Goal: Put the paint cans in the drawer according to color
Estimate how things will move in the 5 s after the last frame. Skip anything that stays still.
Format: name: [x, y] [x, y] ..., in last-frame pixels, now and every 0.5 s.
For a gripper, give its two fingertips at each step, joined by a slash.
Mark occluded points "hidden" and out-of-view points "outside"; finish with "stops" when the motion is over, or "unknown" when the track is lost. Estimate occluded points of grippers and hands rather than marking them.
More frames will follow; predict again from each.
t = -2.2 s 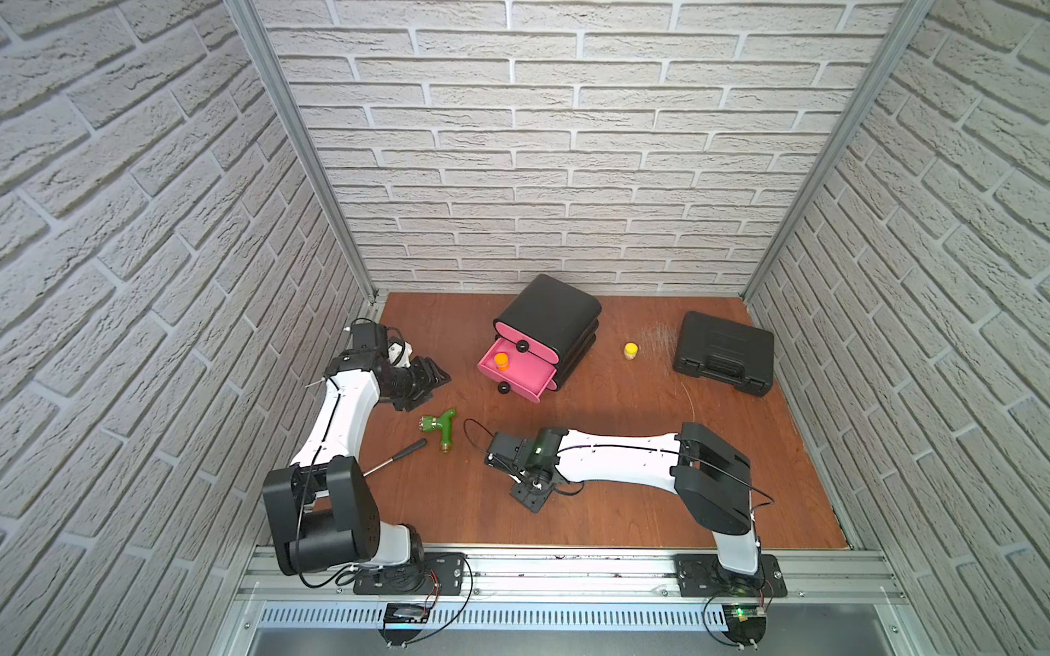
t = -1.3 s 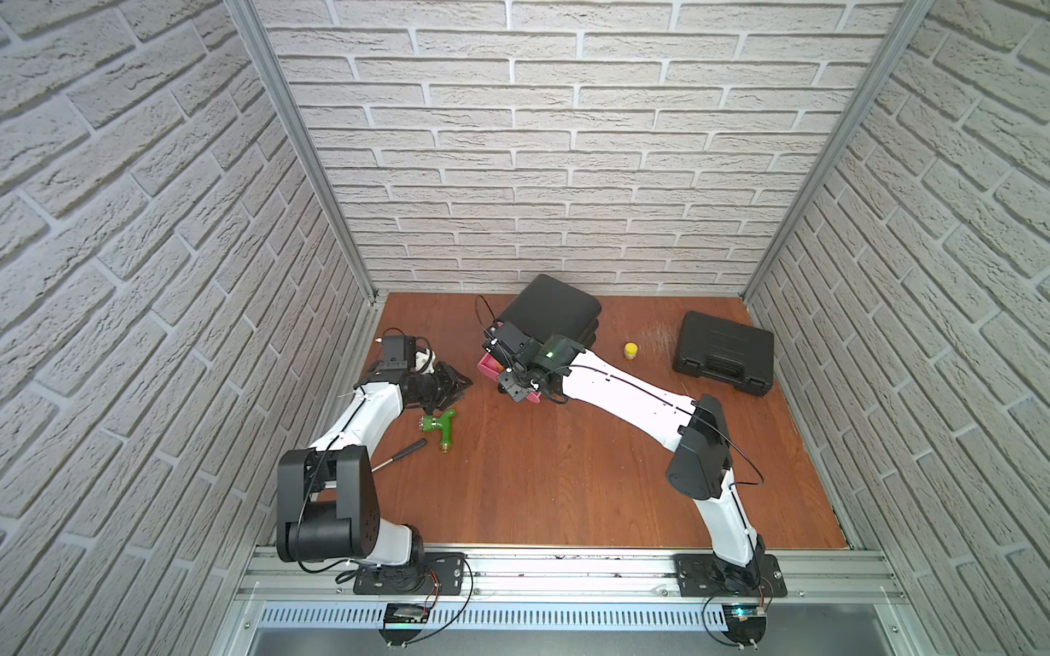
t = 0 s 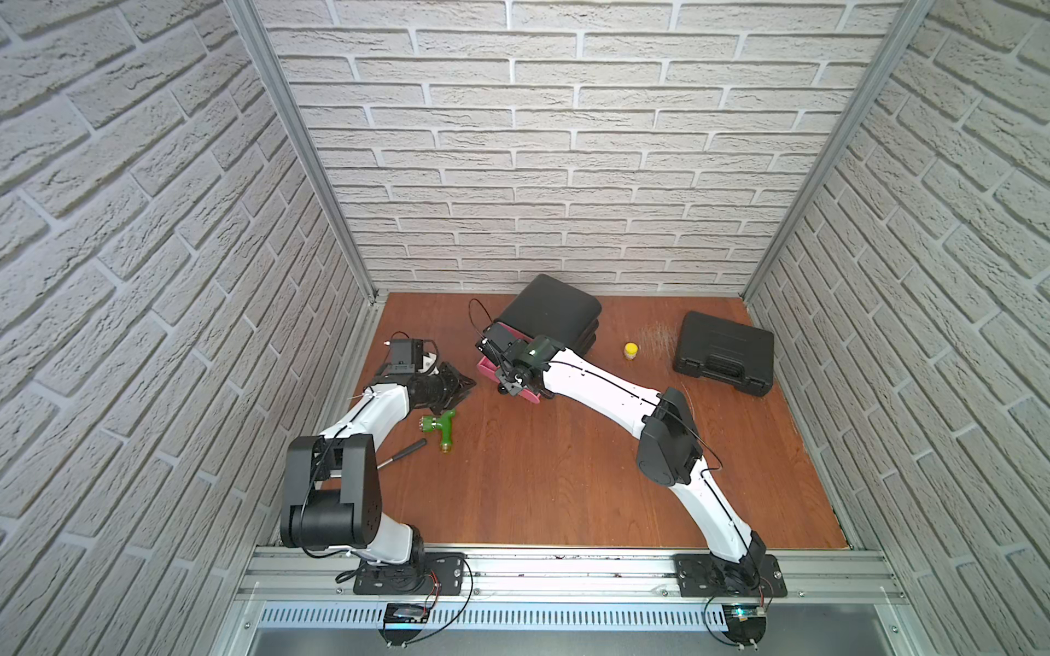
pink drawer with black knob: [518, 367] [518, 367] [518, 367] [522, 361] [529, 353] [533, 349] stops
robot's left gripper: [470, 392]/[475, 384] [482, 392]/[486, 386] [490, 382]/[492, 379] [497, 375]/[498, 373] [505, 359]/[506, 357] [513, 359]/[514, 357] [512, 361]/[515, 356] [508, 388]/[517, 373] [518, 386]/[526, 376] [521, 382]/[528, 373] [525, 376]/[531, 369]
robot's right gripper: [513, 374]/[529, 361] [515, 364]/[534, 353] [536, 321]/[554, 317] [541, 322]/[556, 319] [543, 326]/[557, 323] [545, 327]/[559, 324] [546, 328]/[561, 325] [546, 328]/[562, 325] stops

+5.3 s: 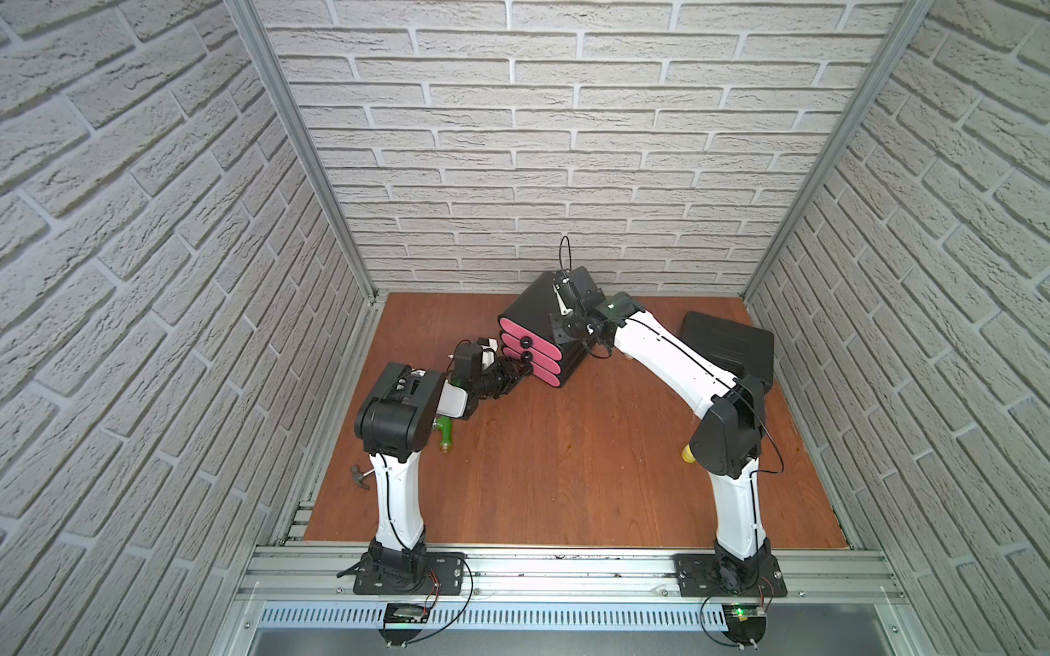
pink drawer with black knob: [540, 358] [534, 364] [529, 370] [525, 375] stops
robot's left gripper: [526, 374]/[532, 367] [526, 375]/[531, 369] [515, 390]/[521, 384] [509, 398]/[516, 393] [502, 398]/[516, 389] [479, 391]/[501, 384] [467, 382]/[506, 379] [455, 378]/[497, 376] [444, 378]/[488, 374] [452, 376]/[488, 373] [443, 387]/[473, 380]
robot's right gripper: [554, 329]/[570, 326] [555, 329]/[570, 326] [555, 329]/[570, 326] [554, 327]/[570, 324] [549, 330]/[571, 327] [603, 368]/[637, 370] [685, 436]/[713, 445] [684, 444]/[712, 460] [680, 444]/[701, 454] [674, 457]/[688, 462] [606, 449]/[620, 446]

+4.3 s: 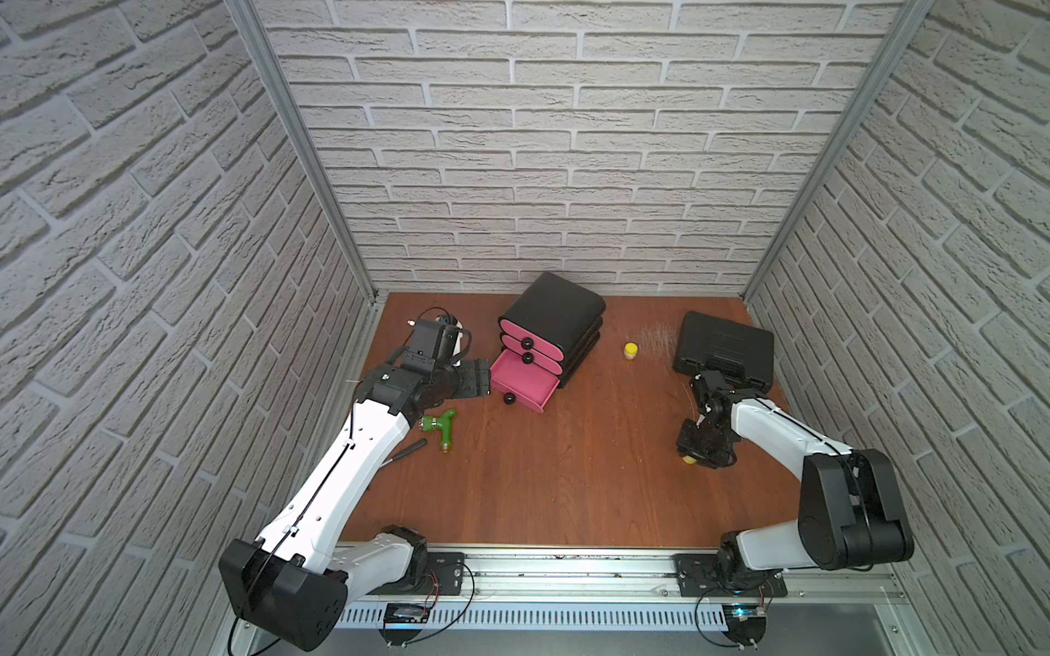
yellow paint can: [691, 453] hidden hidden hidden [566, 443] [566, 443] [566, 443] hidden hidden hidden hidden
robot's left gripper: [449, 378]/[489, 374] [454, 382]/[485, 378] [433, 391]/[462, 381] [472, 408]/[493, 406] [539, 429]/[557, 433] [556, 434]/[576, 438] [561, 443]/[577, 446] [557, 433]/[571, 435] [508, 399]/[522, 394] [487, 376]/[498, 367] [497, 368]/[506, 358]
robot's right gripper: [680, 455]/[697, 463] [639, 448]/[653, 449] [568, 449]/[580, 444] [572, 437]/[605, 425] [657, 436]/[702, 441] [678, 441]/[725, 452] [676, 442]/[722, 452] [669, 442]/[713, 452] [656, 443]/[698, 450] [646, 446]/[687, 448] [632, 437]/[674, 437]

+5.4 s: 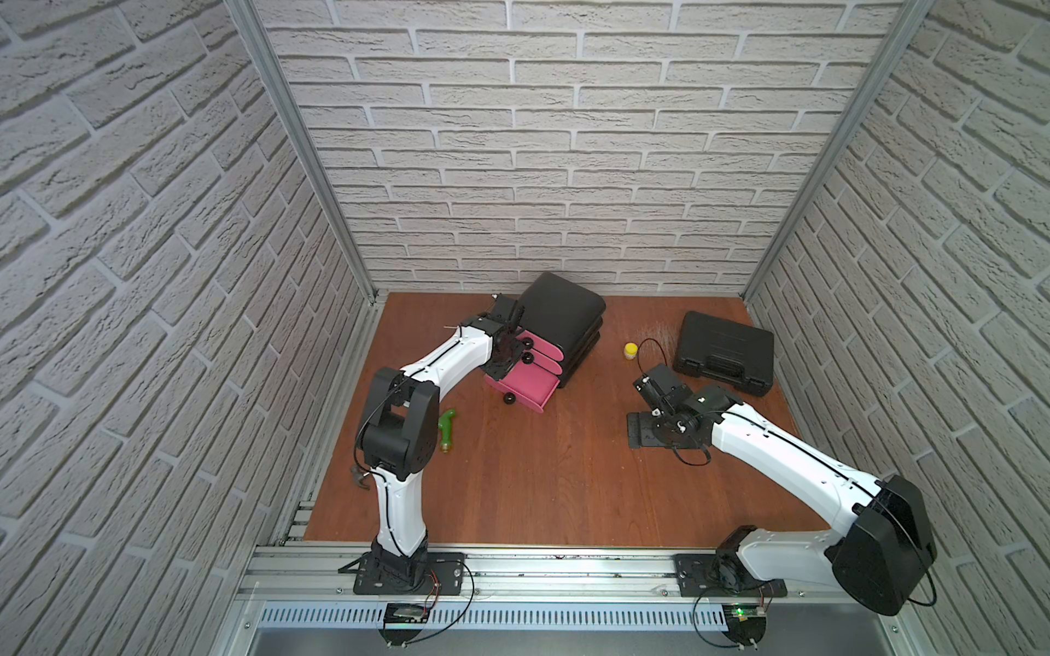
robot's left gripper: [503, 369]/[512, 359] [506, 374]/[515, 363] [496, 374]/[509, 359] [475, 357]/[498, 342] [447, 393]/[485, 376] [431, 402]/[472, 385] [424, 405]/[467, 387] [421, 403]/[464, 386] [420, 402]/[461, 384] stops
robot's right gripper: [631, 436]/[673, 437] [634, 433]/[676, 435] [620, 396]/[660, 399] [615, 349]/[649, 353] [617, 343]/[643, 346] [619, 343]/[644, 348] [622, 348]/[637, 351] [626, 353]/[638, 355] [623, 384]/[637, 383] [573, 416]/[585, 409] [537, 406]/[547, 396]

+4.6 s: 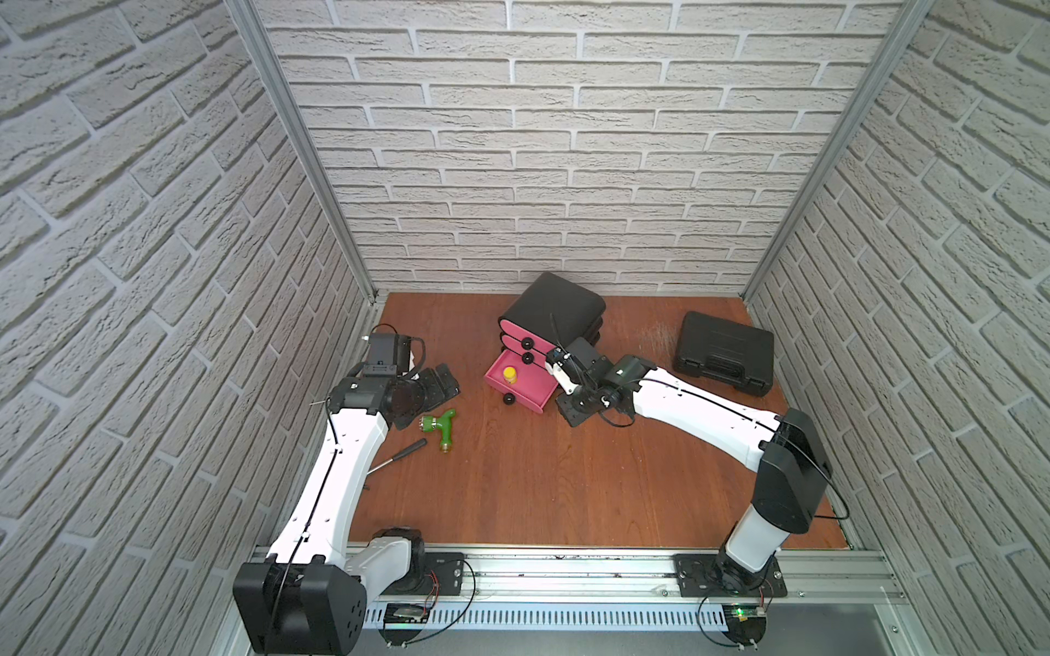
robot's left gripper: [421, 408]/[457, 385] [418, 409]/[454, 385] [410, 415]/[447, 389] [409, 422]/[446, 395] [407, 426]/[444, 398] [436, 416]/[455, 398] [468, 400]/[476, 392] [479, 398]/[482, 394] [488, 395]/[489, 392] [495, 386]/[496, 384] [502, 380]/[504, 378]
robot's right gripper: [561, 411]/[573, 403] [533, 402]/[543, 392] [519, 386]/[529, 376] [521, 388]/[530, 379] [523, 389]/[537, 377] [524, 359]/[542, 350] [537, 319]/[554, 315] [537, 316]/[553, 313] [539, 321]/[556, 318] [544, 323]/[561, 320] [550, 321]/[567, 318]

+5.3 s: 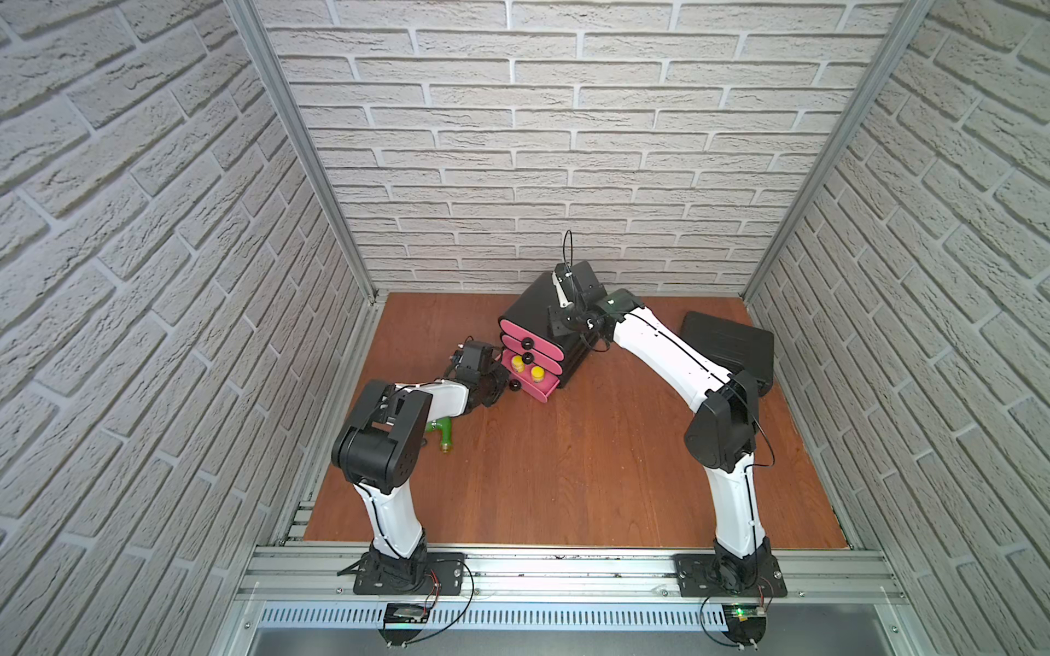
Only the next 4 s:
robot's left gripper: [505, 379]/[507, 377] [512, 371]/[513, 368] [516, 366]/[517, 363] [517, 369]/[518, 366] [521, 371]/[521, 368] [495, 360]/[500, 348] [436, 353]/[472, 331] [405, 388]/[447, 384] [406, 386]/[445, 388]
robot's right gripper: [550, 321]/[567, 318] [551, 322]/[567, 319] [552, 322]/[568, 319] [552, 322]/[568, 319] [552, 322]/[568, 319] [559, 323]/[579, 323] [619, 342]/[663, 339] [650, 373]/[692, 371] [646, 371]/[683, 363]

